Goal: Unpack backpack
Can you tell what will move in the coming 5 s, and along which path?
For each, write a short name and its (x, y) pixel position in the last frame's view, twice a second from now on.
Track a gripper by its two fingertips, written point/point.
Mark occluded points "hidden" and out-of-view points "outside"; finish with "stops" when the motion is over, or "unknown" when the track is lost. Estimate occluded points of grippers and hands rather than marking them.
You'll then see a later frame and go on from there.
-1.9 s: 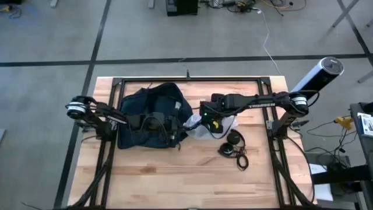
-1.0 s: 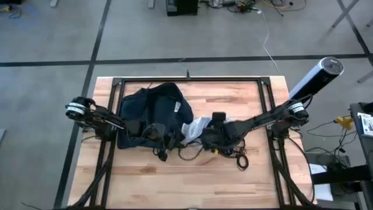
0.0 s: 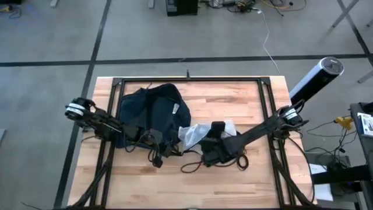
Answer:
white mesh pouch: (206, 136) (205, 136) (207, 136) (212, 131) (214, 130) stops
silver calculator: hidden hidden hidden (203, 137) (207, 152) (210, 167) stops
left gripper: (183, 153)/(183, 155) (185, 153)/(185, 154) (187, 147)/(187, 148) (189, 128)/(189, 130) (189, 129)/(189, 130) (190, 129)/(190, 131) (190, 129)/(190, 131) (190, 129)/(190, 131) (190, 129)/(190, 131) (190, 137)/(190, 139) (188, 144)/(188, 145)
right gripper: (195, 140)/(198, 147) (189, 136)/(192, 143) (192, 136)/(193, 139) (201, 135)/(201, 138) (204, 151)/(205, 154) (207, 167)/(208, 170) (208, 167)/(209, 170) (208, 169)/(209, 172) (210, 164)/(211, 174) (205, 153)/(210, 161) (202, 146)/(206, 152)

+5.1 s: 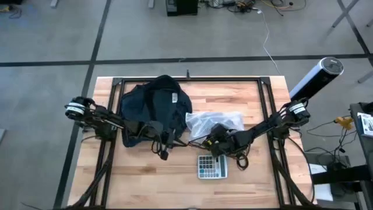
dark blue backpack: (155, 111) (152, 112) (152, 113) (152, 113) (156, 114) (158, 114) (158, 114) (159, 116) stops
white mesh pouch: (214, 128) (210, 126) (212, 128) (212, 126) (214, 122) (215, 120) (215, 121) (216, 123) (217, 126) (215, 121) (213, 116)
left gripper: (188, 145)/(188, 146) (186, 151)/(186, 152) (186, 147)/(186, 149) (186, 110)/(186, 118) (199, 118)/(197, 124) (202, 119)/(200, 122) (202, 120)/(201, 123) (202, 125)/(201, 127) (200, 129)/(199, 131) (200, 126)/(199, 128) (200, 123)/(199, 125)
right gripper: (202, 145)/(205, 150) (206, 146)/(208, 148) (217, 150)/(219, 151) (221, 148)/(223, 149) (218, 135)/(224, 137) (216, 131)/(224, 131) (214, 129)/(222, 130) (207, 125)/(214, 129) (206, 124)/(211, 129) (212, 121)/(216, 125) (217, 117)/(220, 121)

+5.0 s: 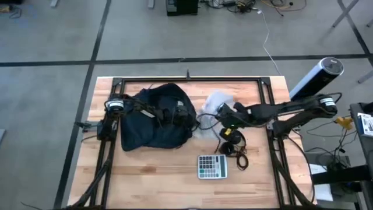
left gripper: (200, 123)/(199, 125) (195, 121)/(194, 123) (193, 130)/(192, 131) (192, 127)/(191, 129) (192, 126)/(191, 128) (194, 127)/(193, 129) stops
right gripper: (217, 117)/(220, 121) (230, 130)/(234, 133) (233, 136)/(237, 139) (232, 134)/(239, 138) (225, 132)/(233, 137) (209, 128)/(214, 135) (205, 126)/(209, 133) (204, 125)/(207, 131) (203, 124)/(206, 130) (205, 122)/(208, 127) (210, 121)/(214, 127)

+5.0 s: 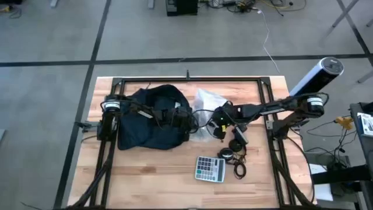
right gripper: (210, 121)/(214, 127) (209, 121)/(213, 127) (209, 122)/(212, 128) (215, 121)/(218, 124) (232, 117)/(233, 121) (236, 115)/(238, 120) (230, 112)/(232, 119) (217, 116)/(219, 122) (208, 121)/(210, 125) (214, 120)/(216, 122) (229, 116)/(230, 119)

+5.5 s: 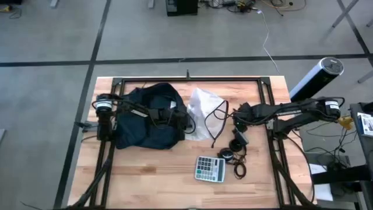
white mesh pouch: (206, 115) (206, 117) (203, 123) (203, 122) (203, 121) (203, 120) (203, 120) (203, 120) (203, 120) (203, 120) (200, 121)
black and gray stapler: (240, 136) (242, 136) (242, 136) (242, 136) (242, 136) (242, 136) (242, 136) (242, 136) (249, 138) (252, 139) (252, 139)
left gripper: (192, 125)/(191, 127) (192, 128)/(191, 130) (192, 135)/(191, 137) (192, 135)/(190, 137) (191, 135)/(190, 137) (191, 135)/(189, 137) (191, 135)/(189, 137) (191, 135)/(189, 137) (191, 134)/(188, 137) (187, 129)/(179, 136) (183, 119)/(174, 125)
right gripper: (243, 113)/(245, 115) (224, 115)/(227, 122) (207, 121)/(210, 128) (205, 119)/(207, 126) (203, 117)/(204, 124) (205, 115)/(206, 120) (208, 115)/(209, 119) (218, 117)/(220, 121) (228, 119)/(230, 124) (215, 121)/(218, 128) (209, 122)/(212, 128)

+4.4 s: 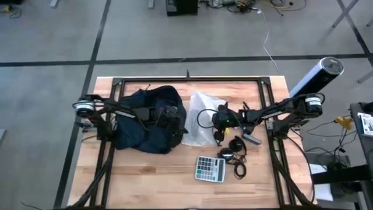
white mesh pouch: (203, 120) (200, 121) (200, 121) (200, 121) (200, 120) (198, 114) (195, 109) (193, 114) (192, 124) stops
left gripper: (188, 131)/(180, 138) (182, 121)/(173, 127) (186, 114)/(177, 119) (191, 109)/(182, 114) (190, 109)/(186, 112) (187, 104)/(186, 105) (184, 99)/(183, 100) (182, 107)/(181, 109) (178, 121)/(177, 122) stops
right gripper: (217, 121)/(220, 128) (209, 122)/(212, 128) (209, 122)/(212, 128) (209, 122)/(212, 128) (209, 122)/(212, 128) (209, 120)/(211, 127) (207, 118)/(208, 125) (202, 118)/(203, 125) (197, 121)/(198, 128) (199, 122)/(200, 128) (207, 121)/(209, 125)

